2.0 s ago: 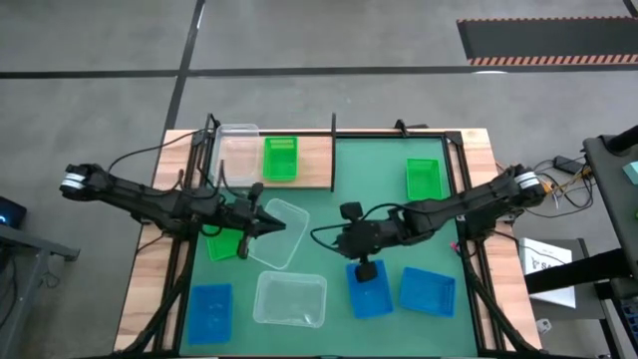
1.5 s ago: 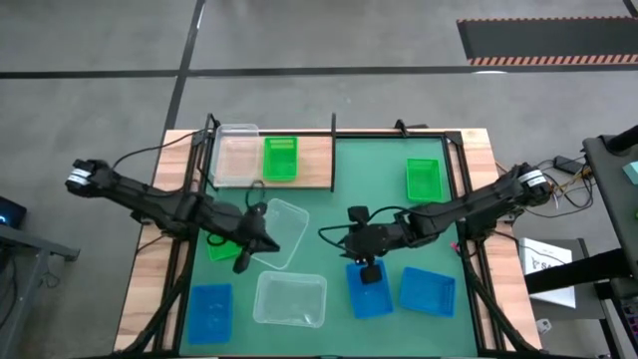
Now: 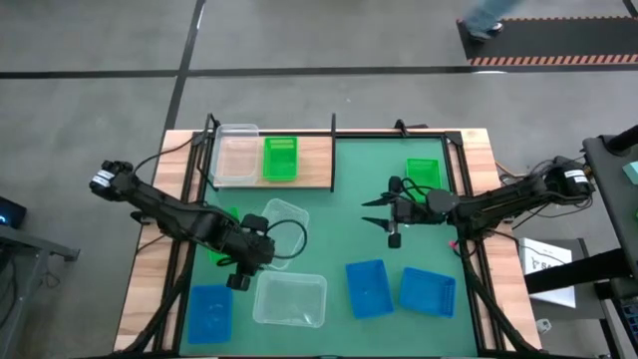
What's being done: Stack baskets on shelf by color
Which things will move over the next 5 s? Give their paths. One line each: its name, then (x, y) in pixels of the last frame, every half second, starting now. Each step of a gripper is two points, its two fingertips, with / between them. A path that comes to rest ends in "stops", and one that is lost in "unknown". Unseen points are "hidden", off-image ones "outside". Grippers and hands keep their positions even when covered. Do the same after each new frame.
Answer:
clear plastic container: (277, 233) (277, 233) (277, 233) (277, 233) (277, 233) (279, 236) (284, 219) (266, 170) (240, 140) (235, 140) (235, 142)
robot's left gripper: (266, 256)/(263, 267) (262, 255)/(257, 264) (262, 257)/(260, 263) (262, 258)/(259, 264) (264, 262)/(263, 264) (265, 263)/(265, 263) (275, 248)/(275, 248) (257, 196)/(257, 196) (233, 162)/(233, 162) stops

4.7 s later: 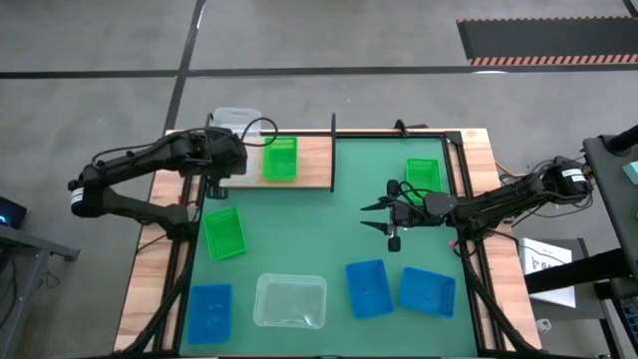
robot's left gripper: (230, 164)/(230, 164) (228, 161)/(228, 161) (228, 164)/(228, 164) (227, 167)/(227, 167) (227, 165)/(227, 168) (226, 159)/(226, 164) (206, 149)/(206, 150) (212, 158)/(212, 158) (230, 168)/(230, 168) (251, 164)/(251, 164) (242, 168)/(242, 168)

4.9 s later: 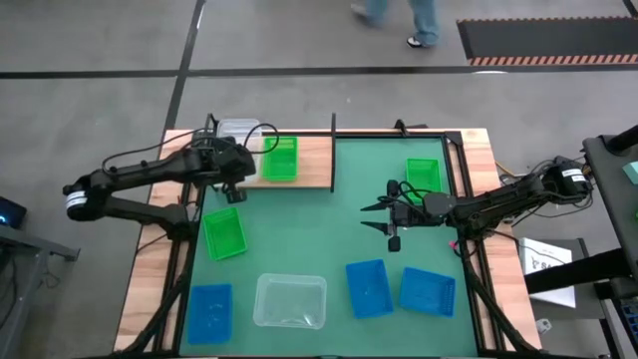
blue basket: (369, 288) (369, 288) (369, 288) (369, 288) (369, 288) (369, 288) (369, 288) (371, 291) (330, 268) (316, 205) (302, 143)
robot's left gripper: (243, 168)/(243, 168) (237, 170)/(237, 171) (263, 186)/(263, 186) (279, 241)/(279, 241) (277, 238)/(277, 238) (270, 232)/(270, 232) (265, 228)/(265, 228) (260, 225)/(260, 225) (247, 217)/(247, 217) (247, 218)/(247, 218) (241, 215)/(241, 215)
robot's right gripper: (360, 221)/(360, 211) (360, 221)/(360, 211) (360, 221)/(360, 211) (360, 229)/(359, 219) (355, 276)/(352, 266) (366, 308)/(364, 296) (371, 324)/(370, 311) (367, 319)/(367, 319) (330, 294)/(330, 293) (302, 204)/(302, 204) (300, 163)/(300, 163)

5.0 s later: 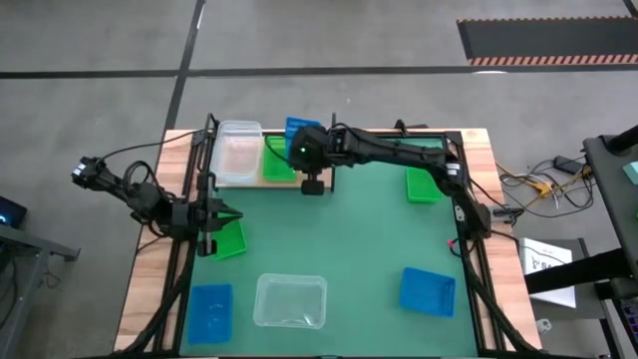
blue basket: (302, 143) (314, 151) (315, 156) stops
robot's left gripper: (241, 215)/(241, 215) (240, 214)/(240, 214) (240, 214)/(240, 214) (240, 214)/(240, 214) (241, 214)/(241, 215) (244, 217)/(244, 217) (251, 220)/(251, 220) (262, 227)/(262, 227) (254, 253)/(254, 253) (222, 253)/(222, 254) (229, 250)/(229, 260)
robot's right gripper: (300, 163)/(300, 163) (314, 168)/(314, 168) (310, 175)/(310, 175) (308, 180)/(308, 178) (308, 179)/(309, 173) (306, 193)/(306, 188) (310, 254)/(309, 249) (315, 275)/(314, 272) (326, 261)/(326, 259) (339, 255)/(338, 252) (339, 254)/(339, 251)

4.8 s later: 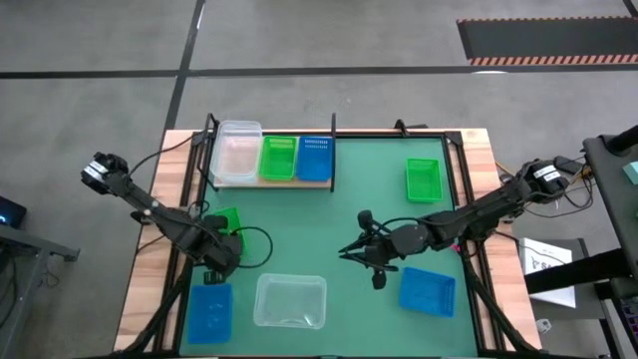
green basket: (224, 233) (239, 236) (254, 239) (264, 212) (273, 177) (280, 150) (280, 151) (280, 152) (280, 154) (279, 156) (277, 159)
robot's left gripper: (227, 250)/(226, 259) (228, 253)/(228, 256) (239, 261)/(239, 261) (270, 221)/(270, 221) (272, 170)/(272, 170) stops
robot's right gripper: (339, 255)/(339, 253) (339, 254)/(339, 251) (340, 254)/(339, 251) (347, 248)/(346, 245) (353, 247)/(353, 245) stops

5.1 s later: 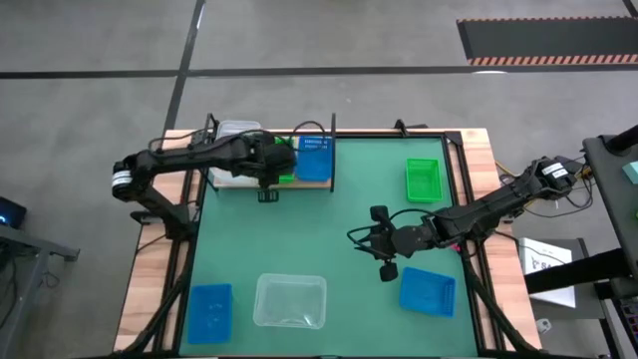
clear plastic container: (290, 300) (290, 300) (290, 300) (290, 300) (290, 300) (290, 293) (289, 282) (264, 259) (234, 245) stops
robot's left gripper: (275, 170)/(275, 174) (293, 241)/(293, 244) (279, 297)/(279, 300) (277, 280)/(278, 283) (281, 267)/(281, 270) (275, 269)/(275, 271) (271, 272)/(271, 274) (273, 268)/(273, 270) (267, 275)/(267, 278) (244, 271)/(247, 279) (249, 269)/(251, 272)
robot's right gripper: (354, 247)/(354, 245) (350, 247)/(350, 245) (347, 248)/(346, 243) (347, 255)/(346, 247) (329, 287)/(328, 285) (321, 260)/(321, 260) (335, 290)/(335, 290) (314, 248)/(314, 248) (328, 271)/(328, 271) stops

